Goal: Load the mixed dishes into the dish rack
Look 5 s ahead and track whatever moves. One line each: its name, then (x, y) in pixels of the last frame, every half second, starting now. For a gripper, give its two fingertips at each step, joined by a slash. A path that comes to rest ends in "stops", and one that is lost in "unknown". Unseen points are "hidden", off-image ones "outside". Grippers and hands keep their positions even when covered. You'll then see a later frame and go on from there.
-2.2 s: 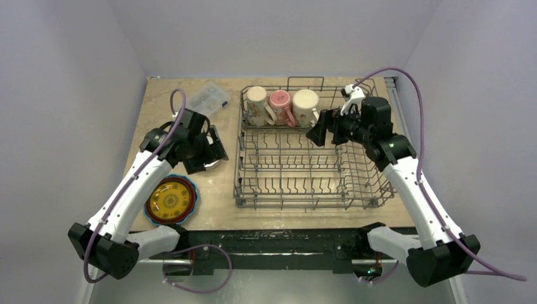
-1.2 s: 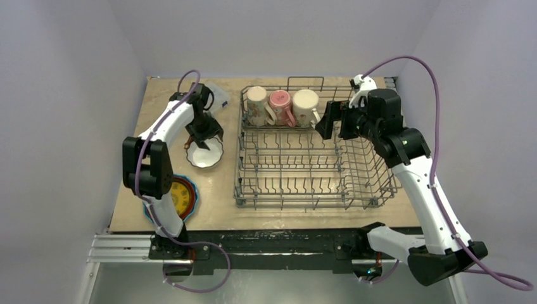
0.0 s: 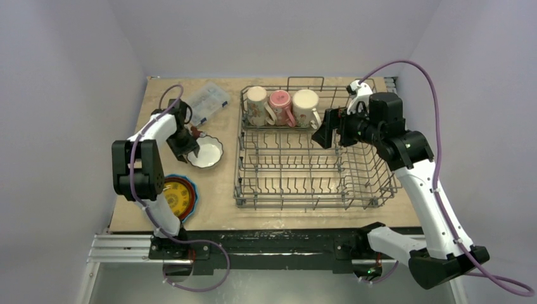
white scalloped bowl: (205, 152) (207, 148) (209, 145) (216, 141) (236, 141) (245, 143) (249, 144) (257, 144) (273, 137) (280, 123) (268, 115)
robot's left gripper: (187, 162)/(195, 157) (192, 159)/(193, 158) (172, 159)/(173, 158) (204, 157)/(205, 156) (217, 157)/(218, 156) (226, 158)/(227, 158) (227, 157)/(229, 156) (228, 150)/(237, 144) (213, 137)/(233, 123) (183, 117)/(205, 108) (169, 123)/(194, 120)
robot's right gripper: (313, 136)/(337, 131) (312, 137)/(335, 132) (304, 142)/(324, 136) (274, 151)/(292, 130) (239, 174)/(247, 137) (243, 180)/(245, 156) (243, 168)/(244, 159) (245, 167)/(246, 165) (267, 151)/(268, 149) (275, 129)/(276, 128) (261, 107)/(261, 107)

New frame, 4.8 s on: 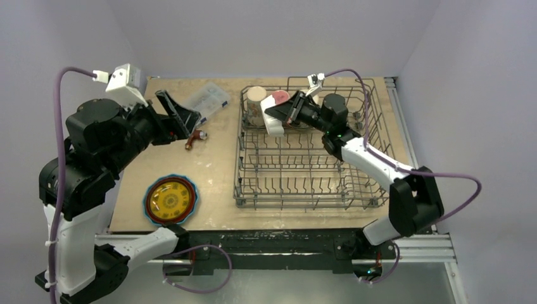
white scalloped bowl: (273, 116) (257, 113) (259, 118) (262, 123) (263, 128) stops
robot's left gripper: (174, 117)/(199, 113) (168, 126)/(193, 125) (167, 126)/(193, 127) (167, 125)/(193, 127) (167, 125)/(194, 127) (168, 125)/(195, 127) (171, 124)/(197, 126) (176, 133)/(206, 130) (188, 187)/(213, 174) (183, 198)/(199, 189) (182, 199)/(190, 195)
robot's right gripper: (266, 111)/(266, 111) (256, 103)/(256, 103) (256, 109)/(256, 110) (263, 111)/(263, 112) (264, 115)/(264, 117) (261, 114)/(266, 121) (257, 113)/(272, 121) (268, 119)/(291, 122) (280, 144)/(305, 135) (298, 146)/(324, 135) (300, 150)/(326, 139)

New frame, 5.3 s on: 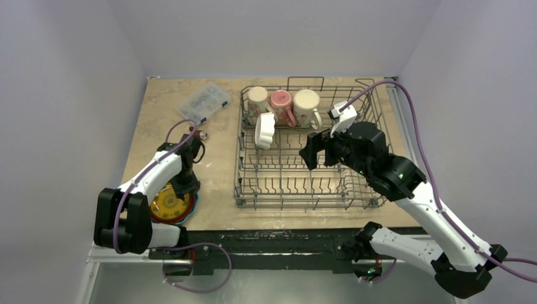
yellow patterned plate: (169, 201) (169, 201) (167, 201) (166, 201) (164, 193) (173, 159) (226, 108) (259, 85) (275, 90) (287, 97) (292, 110)
robot's left gripper: (183, 199)/(191, 196) (185, 201)/(192, 198) (186, 198)/(188, 198) (179, 194)/(181, 193) (170, 187)/(172, 186) (177, 150)/(178, 149) (218, 97)/(219, 96) (247, 84)/(247, 83) (265, 93)/(265, 93) (267, 100)/(266, 99) (252, 141)/(260, 135)
robot's right gripper: (300, 151)/(326, 140) (301, 153)/(326, 141) (302, 153)/(327, 142) (299, 152)/(324, 141) (291, 154)/(314, 142) (285, 151)/(309, 141) (285, 122)/(303, 126) (284, 104)/(282, 120) (295, 84)/(280, 104) (296, 88)/(293, 91) (297, 99)/(296, 102)

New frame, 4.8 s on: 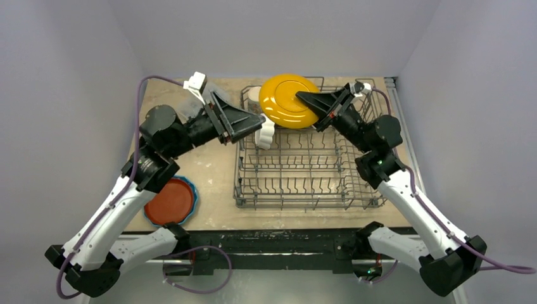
yellow patterned plate: (290, 102) (297, 128) (302, 129) (265, 149) (257, 156) (257, 164) (256, 169) (255, 174) stops
robot's left gripper: (260, 124)/(264, 118) (219, 171)/(234, 171) (194, 171)/(214, 179) (186, 169)/(207, 180) (182, 167)/(204, 180) (182, 168)/(204, 181) (181, 169)/(204, 182) (183, 171)/(205, 183) (188, 174)/(210, 185) (181, 174)/(209, 169) (184, 190)/(207, 175)
robot's right gripper: (296, 94)/(295, 97) (299, 120)/(299, 123) (297, 123)/(299, 125) (254, 143)/(257, 144) (251, 151)/(254, 152) (250, 159)/(253, 160) (250, 166)/(253, 166) (247, 166)/(254, 167) (238, 165)/(250, 166) (247, 149)/(262, 146) (264, 149)/(281, 142)

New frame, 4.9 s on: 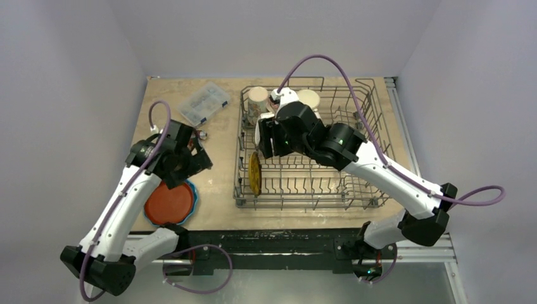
red-orange plate: (169, 201) (169, 202) (170, 202) (170, 202) (170, 199) (165, 184) (207, 86) (262, 44) (271, 47) (286, 64) (302, 83)
robot's left gripper: (183, 182)/(208, 168) (192, 199)/(204, 189) (184, 189)/(193, 183) (186, 192)/(191, 188) (188, 191)/(188, 190) (178, 166)/(178, 165) (205, 79)/(205, 78) (249, 49)/(248, 49) (245, 58)/(244, 58) (255, 75)/(254, 75) (257, 133)/(238, 131)
robot's right gripper: (260, 145)/(277, 139) (285, 149)/(306, 141) (292, 149)/(314, 142) (294, 148)/(316, 141) (293, 148)/(316, 141) (288, 150)/(310, 142) (280, 146)/(304, 141) (295, 104)/(297, 111) (305, 79)/(285, 86) (302, 68)/(285, 72) (308, 82)/(305, 84)

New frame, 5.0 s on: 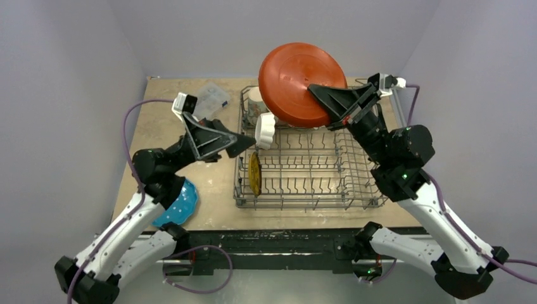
red-orange plate: (303, 85) (290, 141) (273, 151) (269, 159) (267, 159) (269, 164) (267, 172) (266, 174) (266, 172) (265, 168) (261, 171)
robot's left gripper: (254, 139)/(237, 137) (183, 168)/(205, 174) (183, 178)/(206, 187) (187, 180)/(210, 188) (191, 183)/(213, 190) (192, 183)/(214, 190) (194, 184)/(216, 191) (196, 185)/(217, 190) stops
robot's right gripper: (308, 85)/(306, 87) (285, 138)/(288, 140) (264, 150)/(268, 151) (262, 160)/(265, 160) (259, 155)/(262, 156) (263, 164)/(266, 164) (260, 166)/(266, 166) (257, 167)/(265, 167) (257, 159)/(260, 160) stops

